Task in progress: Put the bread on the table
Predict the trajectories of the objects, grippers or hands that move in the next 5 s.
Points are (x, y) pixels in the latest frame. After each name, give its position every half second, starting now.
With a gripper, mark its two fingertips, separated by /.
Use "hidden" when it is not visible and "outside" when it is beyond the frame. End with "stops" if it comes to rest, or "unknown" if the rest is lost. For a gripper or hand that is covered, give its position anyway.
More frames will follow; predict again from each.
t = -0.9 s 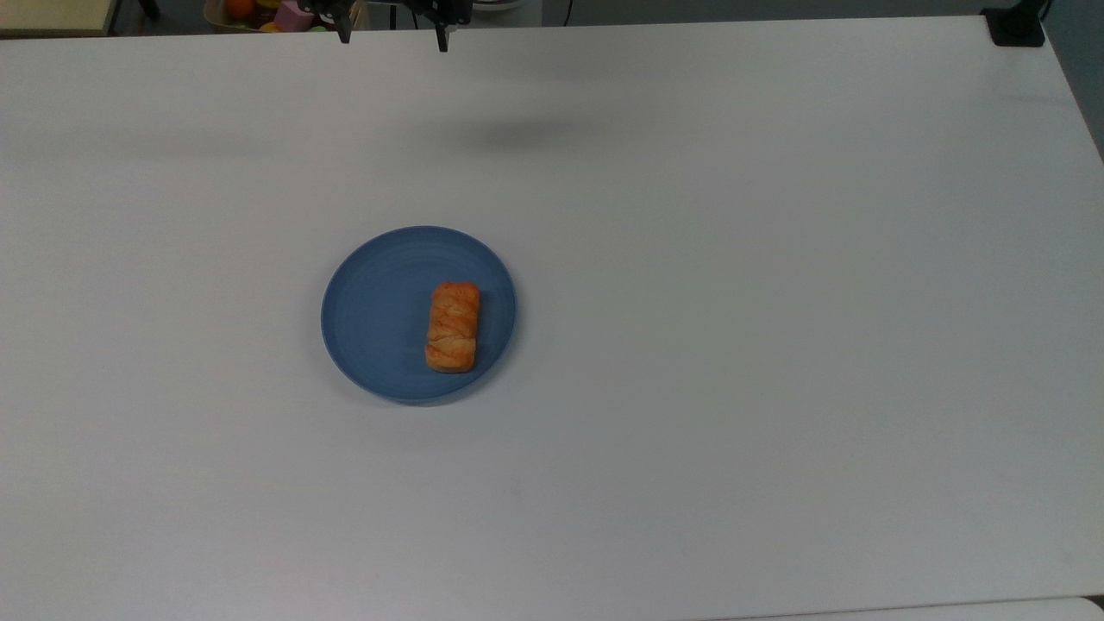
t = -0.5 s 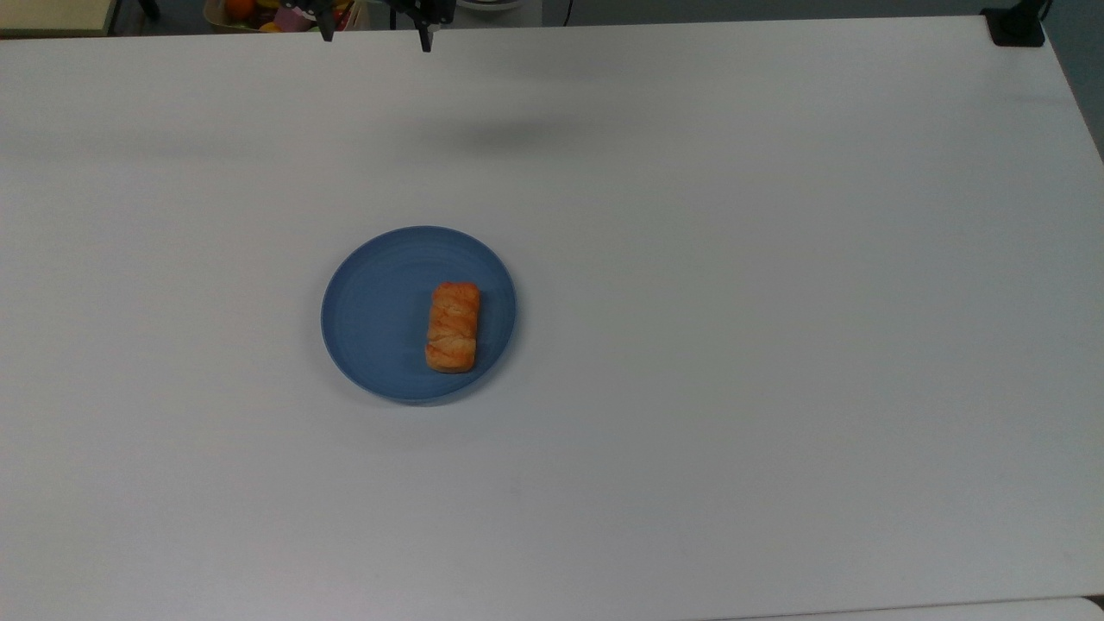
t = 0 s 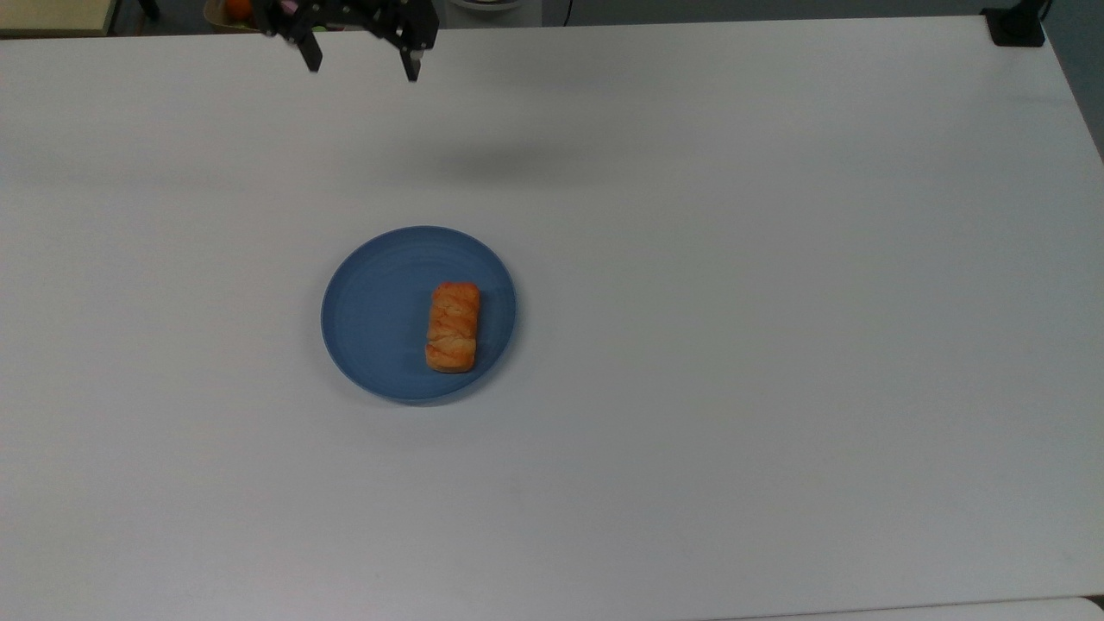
golden brown bread: (454, 328) (454, 328) (454, 328) (454, 328) (454, 329) (441, 295) (394, 178) (393, 113) (409, 115) (415, 132) (419, 135)
gripper: (322, 66)/(410, 75) (339, 171)/(423, 180) (379, 259)/(459, 267) (407, 307)/(483, 315) (436, 325)/(488, 330) (442, 320)/(454, 321) (384, 185)/(398, 186) (390, 108)/(404, 108) (406, 119)/(417, 118) (412, 134)/(421, 134) (402, 142)/(442, 138)

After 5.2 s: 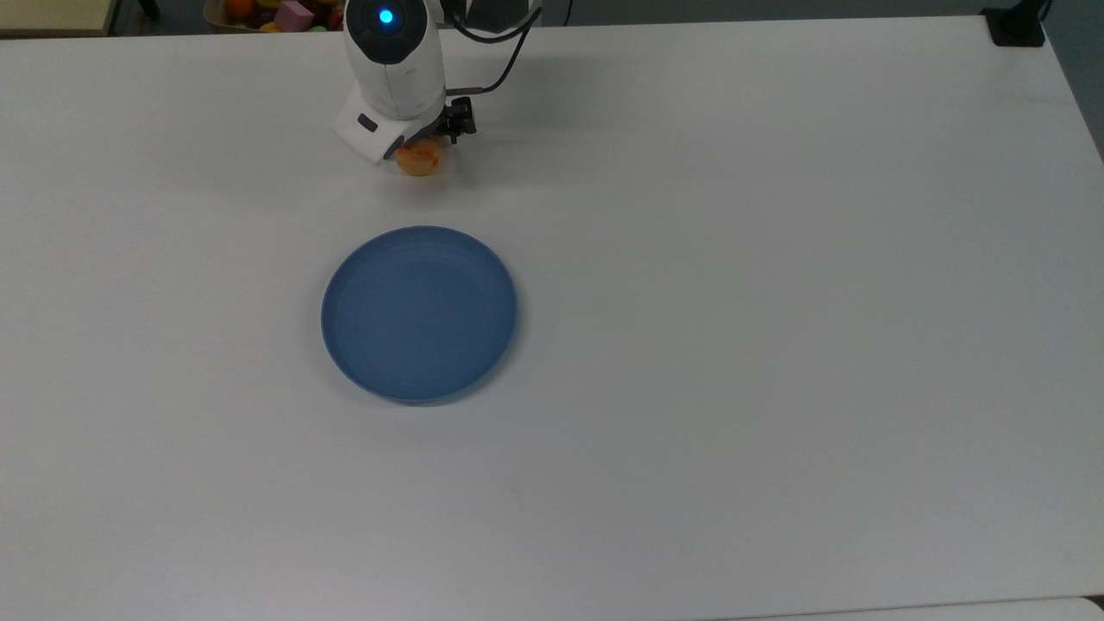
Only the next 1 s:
gripper: (392, 142)/(453, 137) (372, 148)/(443, 147) (336, 79)/(423, 93)

